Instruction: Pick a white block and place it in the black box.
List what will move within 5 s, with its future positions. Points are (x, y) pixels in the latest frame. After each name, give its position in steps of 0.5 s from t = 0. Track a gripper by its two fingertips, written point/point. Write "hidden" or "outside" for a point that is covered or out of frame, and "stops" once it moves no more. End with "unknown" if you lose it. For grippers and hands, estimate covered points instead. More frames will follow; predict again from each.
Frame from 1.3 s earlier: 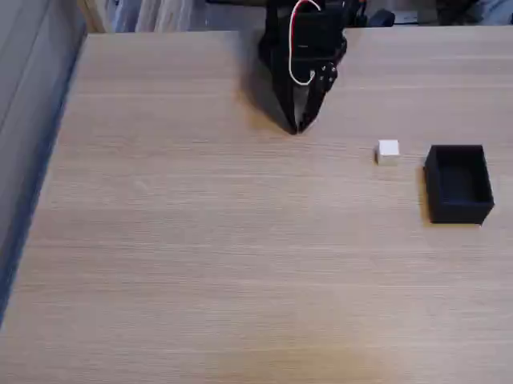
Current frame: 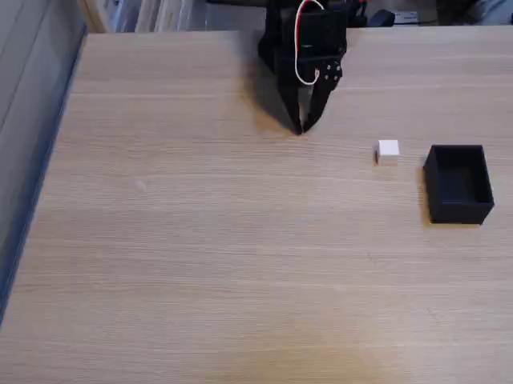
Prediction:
white block: (388, 152) (388, 152) (388, 152) (388, 152) (388, 152) (388, 152) (388, 152) (388, 152) (376, 151) (380, 139) (430, 128)
gripper: (303, 130)/(303, 130) (310, 118)/(310, 118) (333, 98)/(339, 97) (349, 126)/(382, 130) (357, 118)/(395, 125) (367, 125)/(404, 132) (366, 138)/(403, 144) (365, 145)/(400, 151) (360, 149)/(388, 154) (363, 137)/(377, 138) (422, 125)/(439, 123)

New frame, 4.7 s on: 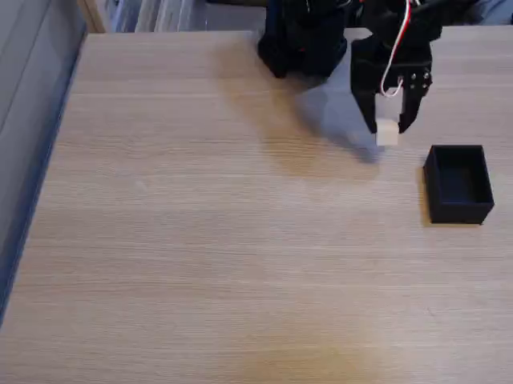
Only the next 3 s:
white block: (387, 132) (459, 126) (471, 147) (465, 171) (460, 190) stops
gripper: (380, 133)/(395, 133) (450, 131)/(468, 128) (460, 152)/(477, 151) (458, 153)/(492, 151) (363, 123)/(363, 123) (312, 136)/(312, 136) (306, 131)/(306, 131)

